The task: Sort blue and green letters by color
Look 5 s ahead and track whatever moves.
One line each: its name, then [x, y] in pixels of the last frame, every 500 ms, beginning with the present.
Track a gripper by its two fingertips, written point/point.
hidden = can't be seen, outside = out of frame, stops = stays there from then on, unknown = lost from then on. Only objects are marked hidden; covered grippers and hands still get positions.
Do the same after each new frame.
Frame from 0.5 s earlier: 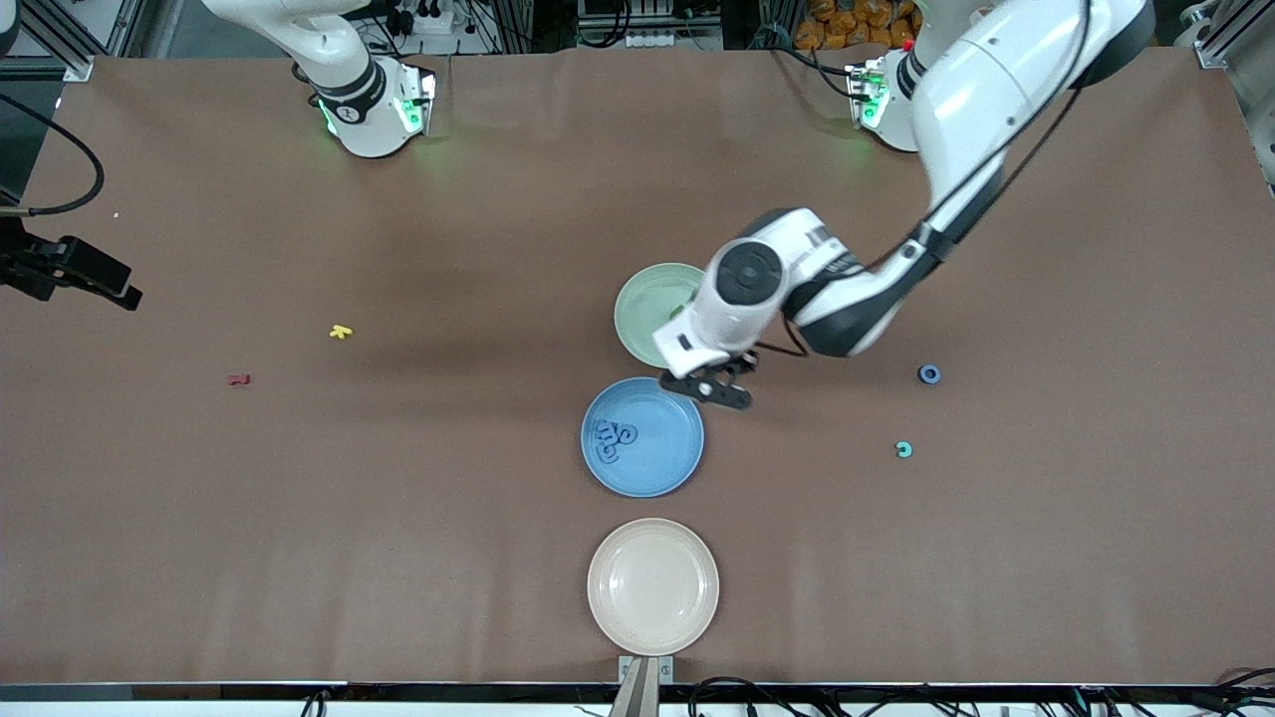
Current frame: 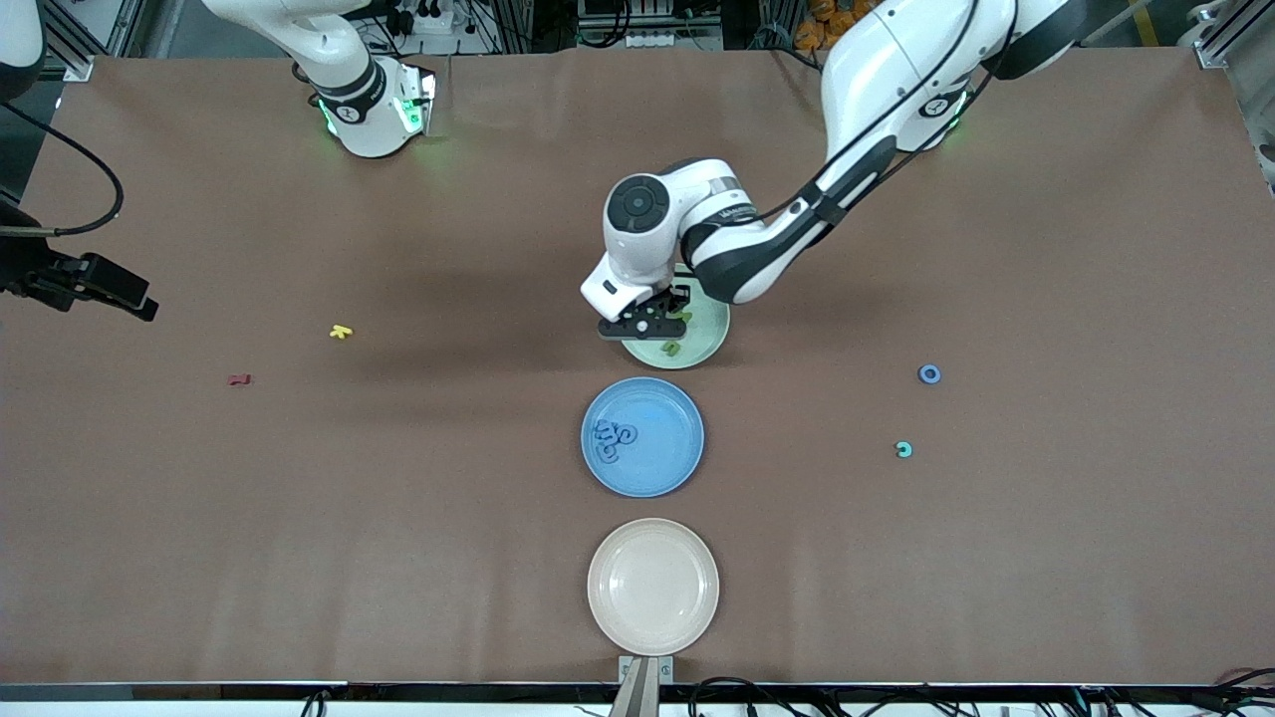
robot's left gripper: [635, 314]/[655, 314] [629, 316]/[664, 314] [638, 350]/[696, 344] [713, 377]/[781, 372] [812, 371]/[889, 364] [914, 359]/[999, 358] [1002, 312]/[1096, 307] [1061, 289]/[1154, 286] [1092, 250]/[1183, 262] [1089, 224]/[1179, 234] [1095, 225]/[1183, 228]

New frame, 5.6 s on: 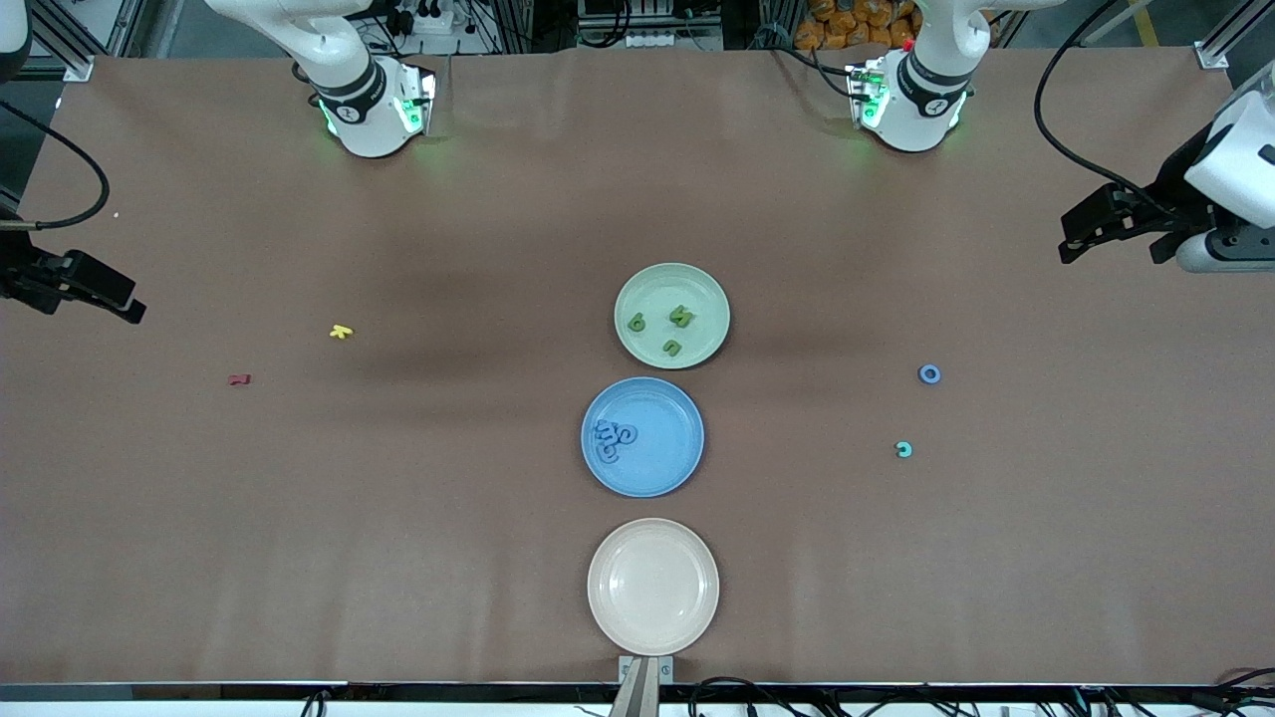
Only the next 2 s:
robot's left gripper: [1065, 258]/[1149, 257] [1068, 259]/[1153, 257] [1093, 252]/[1181, 255] [1084, 254]/[1169, 251] [1065, 250]/[1150, 247]

